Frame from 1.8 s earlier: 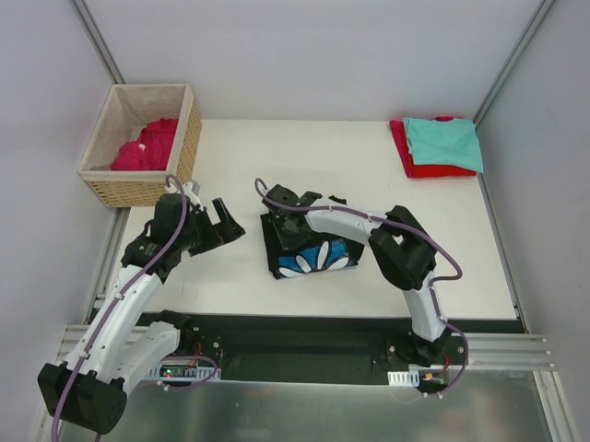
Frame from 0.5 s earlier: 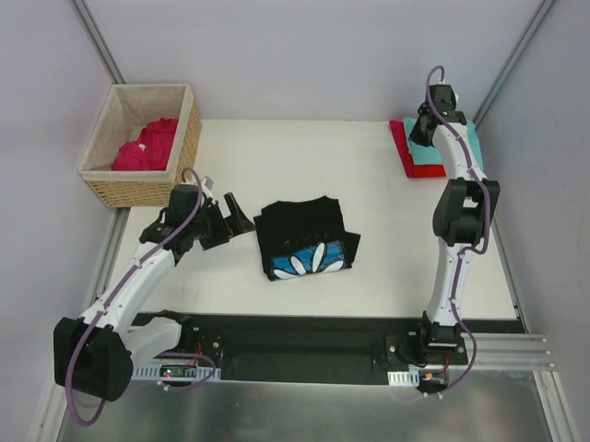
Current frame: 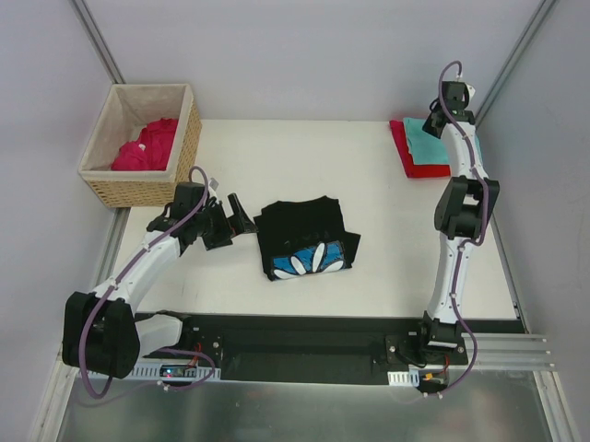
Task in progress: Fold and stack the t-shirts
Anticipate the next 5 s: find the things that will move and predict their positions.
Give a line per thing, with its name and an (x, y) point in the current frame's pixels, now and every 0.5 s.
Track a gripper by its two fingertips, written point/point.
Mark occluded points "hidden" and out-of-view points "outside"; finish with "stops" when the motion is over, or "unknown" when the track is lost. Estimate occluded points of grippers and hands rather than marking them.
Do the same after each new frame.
black t-shirt with blue and white print: (305, 238) (305, 238) (305, 238) (305, 238) (305, 238) (305, 238) (306, 236) (306, 234) (307, 232) (296, 235) (287, 242)
folded teal t-shirt: (442, 144) (439, 148) (410, 169) (386, 196) (389, 195) (390, 194) stops
folded red t-shirt: (431, 148) (428, 151) (404, 173) (383, 200) stops
robot's left gripper: (232, 240)/(257, 228) (234, 239)/(258, 227) (234, 242)/(257, 230) (233, 245)/(255, 234) (237, 266)/(257, 255) (249, 285)/(262, 269) (273, 278)/(285, 262) (281, 271)/(287, 264) (283, 269)/(284, 268) (266, 269)/(267, 268) (258, 283)/(259, 282)
robot's right gripper: (433, 132)/(433, 132) (424, 156)/(424, 156) (406, 177)/(406, 177) (379, 211)/(379, 211) (383, 186)/(412, 196) (386, 202)/(415, 210) (383, 212)/(411, 219) (381, 211)/(409, 218) (380, 211)/(408, 218) (338, 220)/(360, 226) (303, 217)/(323, 222)

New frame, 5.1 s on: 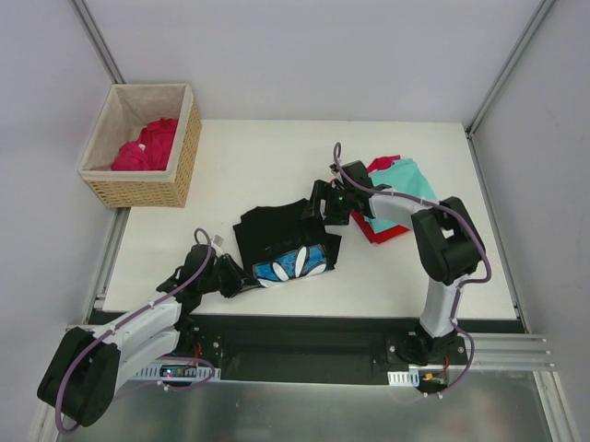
black t-shirt with blue and white print: (285, 243) (285, 243) (284, 244) (282, 245) (285, 238) (296, 208) (328, 180) (370, 164) (396, 165) (403, 176) (400, 186)
robot's left gripper: (258, 283)/(258, 282) (257, 283)/(258, 282) (255, 283)/(256, 282) (254, 283)/(254, 282) (253, 282)/(254, 281) (259, 238)/(260, 238) (296, 202)/(297, 201) (353, 183)/(354, 183) (385, 190)/(386, 190) (392, 202)/(393, 202) (380, 220)/(381, 220)
robot's right gripper: (302, 217)/(322, 222) (305, 203)/(324, 208) (294, 205)/(311, 210) (298, 212)/(309, 214) (305, 217)/(306, 217) (308, 188)/(309, 188) (348, 152)/(349, 152) (406, 122)/(407, 122) (405, 136)/(405, 136) (412, 149)/(412, 149) (410, 154)/(411, 155)

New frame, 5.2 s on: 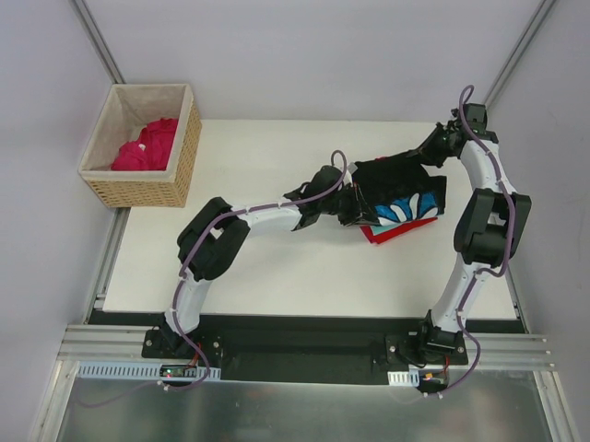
robot's left gripper: (379, 222)/(380, 222) (369, 232)/(390, 223) (376, 206)/(396, 201) (393, 207)/(406, 202) (392, 205)/(401, 196) (393, 206)/(401, 197) (386, 222)/(396, 213) (388, 224)/(397, 215) (381, 186)/(396, 183) (276, 226)/(305, 224) (238, 231)/(270, 230)
robot's right gripper: (410, 157)/(411, 158) (405, 146)/(425, 164) (397, 115)/(424, 128) (390, 147)/(410, 162) (382, 134)/(395, 150) (385, 143)/(395, 162) (383, 159)/(391, 178) (384, 157)/(392, 177) (391, 128)/(411, 142) (364, 197)/(392, 201) (358, 227)/(389, 227)

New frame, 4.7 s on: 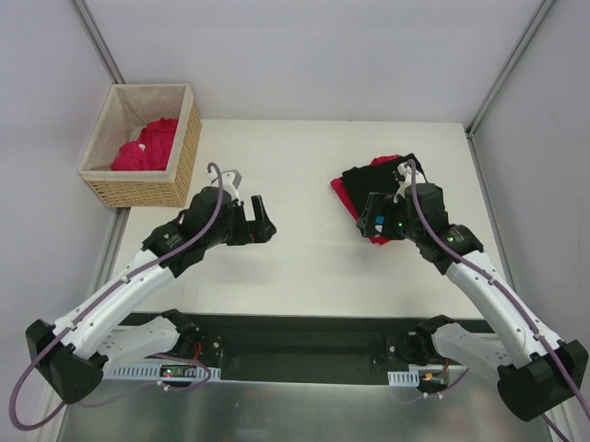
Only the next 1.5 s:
robot's left gripper: (244, 230)/(276, 229) (239, 235)/(270, 233) (240, 234)/(272, 233) (237, 241)/(269, 239)
robot's right gripper: (358, 223)/(388, 223) (358, 227)/(389, 226) (357, 229)/(388, 227) (354, 236)/(385, 233)

